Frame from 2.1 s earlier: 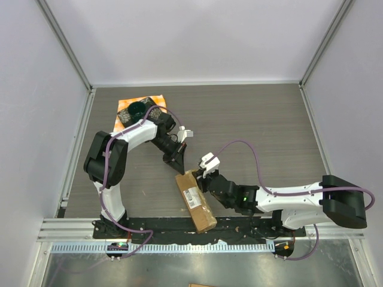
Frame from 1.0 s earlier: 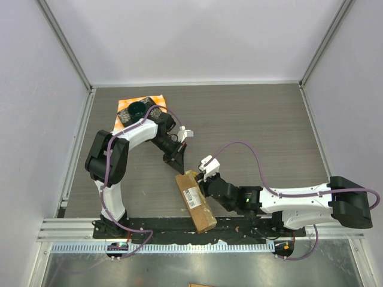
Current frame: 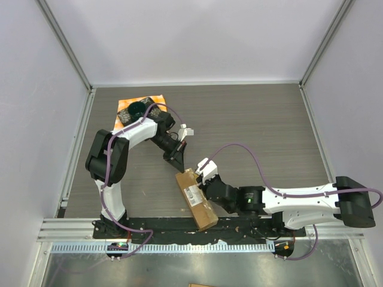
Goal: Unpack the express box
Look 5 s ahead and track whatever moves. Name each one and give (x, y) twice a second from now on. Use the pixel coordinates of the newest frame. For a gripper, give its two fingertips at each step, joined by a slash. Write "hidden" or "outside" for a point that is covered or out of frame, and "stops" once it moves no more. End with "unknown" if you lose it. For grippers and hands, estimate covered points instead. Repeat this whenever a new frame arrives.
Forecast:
yellow utility knife: (202, 181) (202, 181) (202, 181) (201, 181) (201, 181) (202, 182) (205, 187) (207, 192) (209, 194) stops
robot's left gripper: (184, 171)/(184, 171) (184, 170)/(184, 170) (183, 170)/(184, 170) (184, 162)/(189, 164) (186, 168)/(186, 168) (187, 169)/(187, 169) stops
robot's right gripper: (199, 180)/(201, 178) (200, 180)/(202, 178) (198, 179)/(201, 177) (196, 178)/(199, 176) (196, 178)/(199, 176) (197, 180)/(200, 178) (199, 185)/(201, 183) (206, 196)/(208, 194) (208, 199)/(210, 197) (211, 204)/(213, 202) (216, 212)/(219, 210)

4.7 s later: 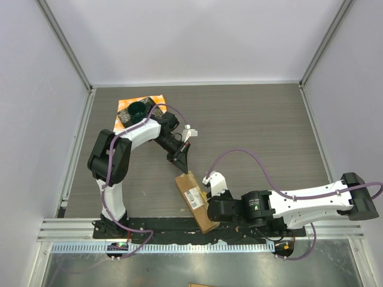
yellow utility knife: (209, 199) (208, 195) (205, 186) (199, 169) (197, 162) (199, 161) (202, 158) (200, 156) (200, 154) (205, 145) (196, 113)
robot's left gripper: (187, 172)/(187, 172) (187, 172)/(187, 172) (177, 153)/(185, 158) (185, 135)/(180, 153) (193, 150)/(186, 168) (192, 155)/(188, 164) (192, 152)/(186, 166) (191, 151)/(186, 163) (190, 160)/(190, 160) (196, 155)/(196, 156) (185, 128)/(185, 128)
robot's right gripper: (213, 207)/(215, 205) (216, 213)/(218, 212) (213, 190)/(216, 189) (200, 179)/(202, 177) (200, 171)/(201, 168) (204, 168)/(206, 166) (208, 166)/(209, 164) (206, 164)/(208, 162) (206, 163)/(208, 160) (208, 150)/(214, 142) (213, 128)/(229, 116)

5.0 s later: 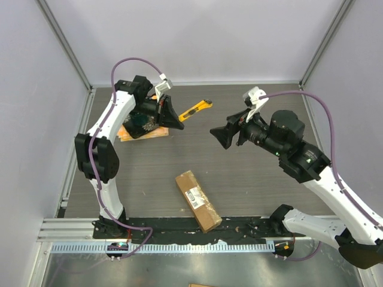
yellow utility knife: (195, 110) (195, 109) (195, 108) (195, 107) (194, 109) (192, 110) (197, 133) (205, 164) (212, 164) (216, 163) (212, 165)
robot's left gripper: (184, 127)/(184, 127) (185, 125)/(185, 125) (185, 125)/(185, 125) (185, 125)/(185, 125) (184, 128)/(184, 128) (183, 131)/(183, 131) (185, 128)/(183, 133) (185, 154)/(183, 163) (161, 141)/(170, 154) (159, 162)/(168, 172) (161, 169)/(171, 181)
robot's right gripper: (211, 130)/(226, 118) (185, 128)/(197, 119) (180, 126)/(188, 117) (182, 131)/(190, 123) (181, 120)/(187, 114) (179, 114)/(180, 113) (194, 121)/(196, 119) (196, 171)/(199, 169) (203, 167)/(206, 165) (206, 165)/(209, 164) (203, 168)/(206, 166)

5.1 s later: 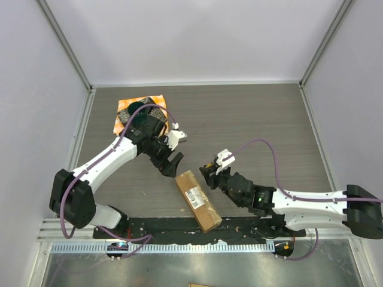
brown cardboard box with label: (198, 202) (198, 202) (198, 202) (198, 202) (198, 202) (198, 202) (198, 202) (198, 202) (198, 202) (195, 206) (192, 208)
yellow utility knife: (210, 166) (204, 166) (200, 166) (200, 166) (199, 166) (198, 167) (201, 164) (199, 166) (198, 167) (200, 172) (202, 174)
robot's left gripper: (166, 163)/(175, 175) (174, 165)/(181, 173) (178, 170)/(183, 175) (179, 173)/(182, 175) (181, 175)/(181, 175) (181, 175)/(181, 175) (181, 175)/(181, 175) (182, 175)/(182, 175) (182, 175)/(182, 175) (184, 174)/(184, 175) (187, 178)/(187, 178)
robot's right gripper: (201, 168)/(204, 166) (194, 167)/(196, 166) (192, 166)/(195, 164) (192, 165)/(194, 163) (190, 166)/(193, 164) (190, 166)/(193, 165) (192, 164)/(195, 162) (190, 167)/(193, 165) (189, 167)/(192, 165) (193, 169)/(196, 168) (196, 177)/(199, 176)

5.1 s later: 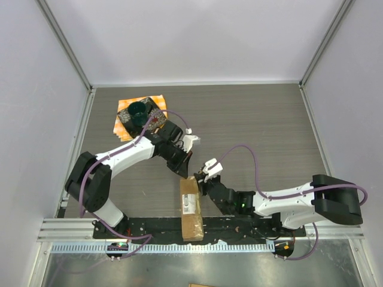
brown cardboard box with label: (191, 209) (194, 187) (190, 184) (191, 186) (191, 186) (192, 190) (194, 193) (193, 197) (192, 195) (188, 189) (189, 190)
robot's left gripper: (187, 175)/(187, 175) (183, 153)/(183, 153) (181, 155)/(181, 155) (181, 157)/(183, 158) (183, 158)/(187, 161) (184, 158)/(185, 159) (186, 162)/(186, 162) (189, 165)/(189, 165) (187, 162)/(187, 162) (186, 158)/(186, 158) (177, 153)/(177, 153)
robot's right gripper: (196, 173)/(199, 171) (192, 149)/(194, 148) (189, 151)/(192, 150) (187, 153)/(190, 151) (187, 153)/(189, 151) (187, 153)/(189, 152) (190, 159)/(193, 157) (193, 163)/(196, 161) (194, 167)/(197, 165) (192, 165)/(195, 163) (191, 168)/(194, 166)

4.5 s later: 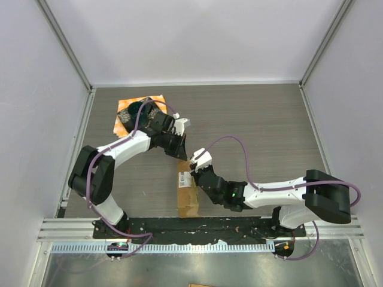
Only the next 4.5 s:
brown cardboard box with label: (188, 188) (189, 190) (191, 185) (192, 184) (193, 185) (193, 185) (192, 187) (189, 194) (187, 200) (187, 196)
robot's left gripper: (185, 158)/(185, 158) (175, 151)/(176, 151) (177, 147)/(182, 148) (180, 157)/(181, 157) (174, 151)/(180, 153) (174, 160)/(178, 162) (175, 163)/(175, 163) (175, 163)/(176, 163) (170, 165)/(170, 165) (168, 153)/(174, 155)
robot's right gripper: (191, 165)/(194, 164) (191, 168)/(194, 166) (188, 161)/(190, 159) (184, 161)/(186, 159) (184, 162)/(186, 160) (183, 163)/(186, 161) (183, 165)/(185, 162) (183, 169)/(185, 167) (185, 178)/(187, 176) (183, 176)/(185, 174)

